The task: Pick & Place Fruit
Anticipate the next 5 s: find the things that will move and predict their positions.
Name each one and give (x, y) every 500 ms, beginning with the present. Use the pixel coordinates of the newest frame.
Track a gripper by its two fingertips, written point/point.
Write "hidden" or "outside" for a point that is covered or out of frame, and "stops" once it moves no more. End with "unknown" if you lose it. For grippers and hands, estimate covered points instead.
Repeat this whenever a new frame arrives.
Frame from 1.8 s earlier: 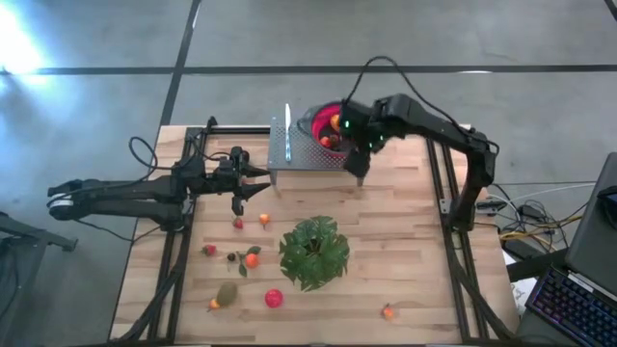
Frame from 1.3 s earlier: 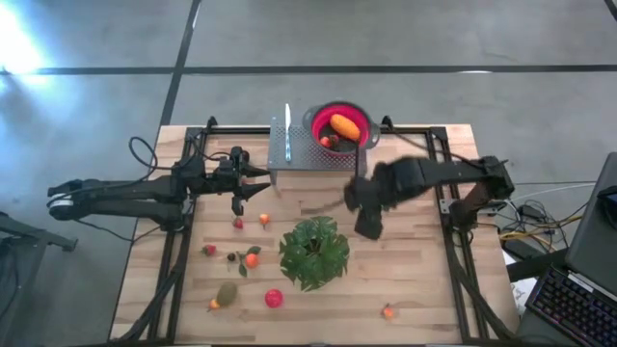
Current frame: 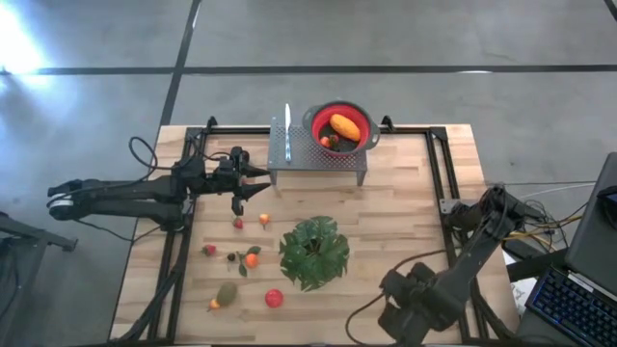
robot's right gripper: (389, 305)/(399, 291) (383, 319)/(396, 307) (380, 322)/(395, 311) (381, 318)/(393, 310) (383, 317)/(391, 310) (383, 316)/(390, 311) (384, 301)/(390, 295) (386, 255)/(391, 248) (369, 199)/(375, 192) (354, 156)/(360, 150) (346, 130)/(351, 125)

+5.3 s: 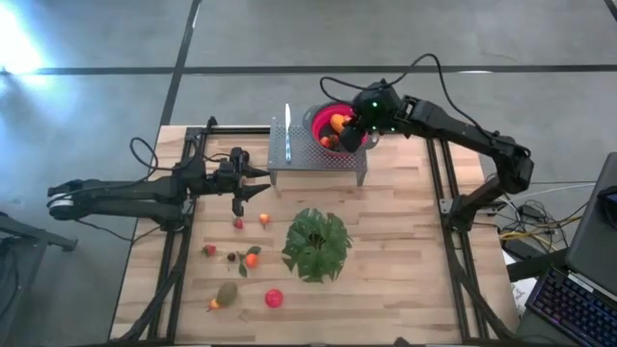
small orange-red fruit: hidden (355, 137) (356, 137) (353, 140) (350, 143) (347, 147) stops
robot's left gripper: (270, 174)/(271, 185) (270, 175)/(271, 185) (270, 174)/(271, 185) (270, 174)/(271, 185) (270, 173)/(270, 183) (268, 176)/(269, 186) (250, 190)/(252, 200) (232, 207)/(238, 216) (231, 214)/(235, 223) (233, 216)/(235, 226) (232, 219)/(240, 225)
robot's right gripper: (343, 125)/(347, 120) (335, 128)/(339, 123) (337, 127)/(344, 119) (342, 128)/(350, 116) (349, 142)/(353, 132) (369, 178)/(370, 173) (387, 202)/(387, 201) (392, 200)/(392, 200) stops

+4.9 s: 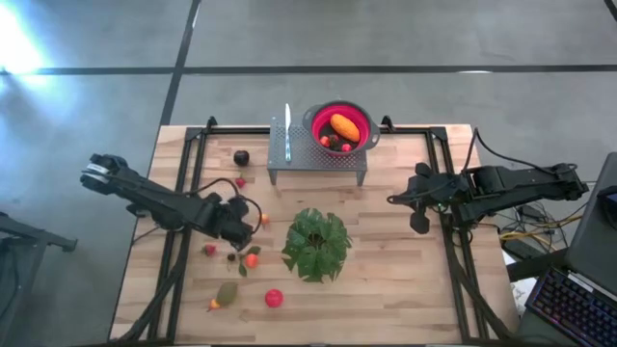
robot's left gripper: (233, 218)/(240, 225) (229, 216)/(238, 221) (224, 212)/(233, 214) (227, 214)/(236, 216) (231, 217)/(236, 219) (237, 210)/(238, 211) (231, 214)/(231, 215) (233, 215)/(233, 216) (236, 213)/(231, 221) stops

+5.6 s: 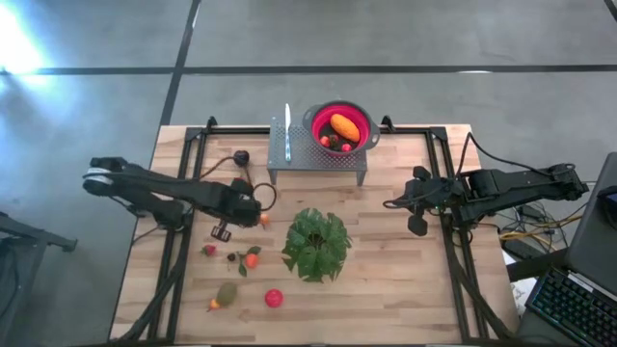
red strawberry: hidden hidden hidden (304, 191) (310, 192) (322, 193) (335, 193) (339, 193) (339, 193) (341, 177) hidden
robot's left gripper: (240, 211)/(240, 211) (269, 192)/(269, 192) (284, 185)/(284, 185) (287, 174)/(287, 174) (306, 194)/(306, 194) (324, 192)/(324, 193) (341, 195)/(341, 195) (340, 193)/(340, 193) (340, 192)/(341, 194) (318, 170)/(324, 186) (289, 167)/(298, 182)
robot's right gripper: (393, 203)/(393, 203) (387, 202)/(387, 202) (374, 200)/(374, 200) (357, 200)/(357, 196) (340, 204)/(341, 188) (333, 206)/(335, 181) (334, 203)/(336, 181) (337, 197)/(337, 185) (337, 197)/(337, 186) (338, 186)/(340, 176) (344, 122)/(348, 114)

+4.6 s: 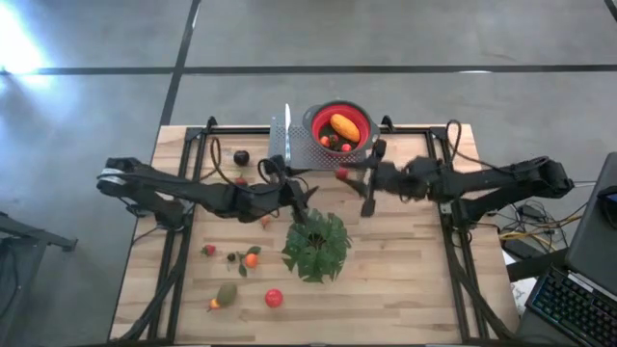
red strawberry: (341, 173) hidden hidden hidden hidden (340, 141) stops
robot's left gripper: (308, 168)/(316, 184) (287, 168)/(296, 183) (279, 169)/(287, 183) (277, 169)/(286, 183) (277, 169)/(286, 183) (277, 169)/(286, 183) (276, 170)/(285, 185) (265, 187)/(270, 202) (258, 227)/(257, 244) (255, 247)/(253, 264) (253, 251)/(250, 267)
robot's right gripper: (337, 175)/(339, 165) (345, 116)/(350, 109) (339, 117)/(344, 111) (339, 120)/(344, 114) (339, 123)/(347, 113) (341, 118)/(350, 106) (354, 134)/(360, 122) (372, 147)/(377, 137) stops

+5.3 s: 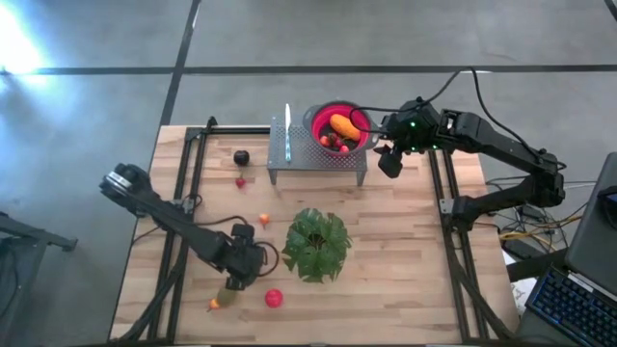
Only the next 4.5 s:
tangerine with leaves: hidden hidden hidden hidden hidden hidden (285, 212) (295, 214) (305, 214) (310, 214)
robot's left gripper: (253, 252)/(250, 267) (254, 253)/(252, 266) (254, 253)/(252, 265) (253, 240)/(252, 253) (261, 201)/(266, 213) (282, 208)/(285, 224) (285, 201)/(285, 217) (299, 207)/(298, 223) (314, 208)/(314, 223) (313, 204)/(313, 220)
robot's right gripper: (374, 150)/(379, 139) (374, 149)/(378, 141) (374, 149)/(378, 142) (374, 150)/(378, 141) (362, 162)/(366, 153) (336, 179)/(337, 171) (324, 200)/(324, 186) (310, 207)/(310, 195) (311, 207)/(310, 198) (312, 211)/(311, 208)

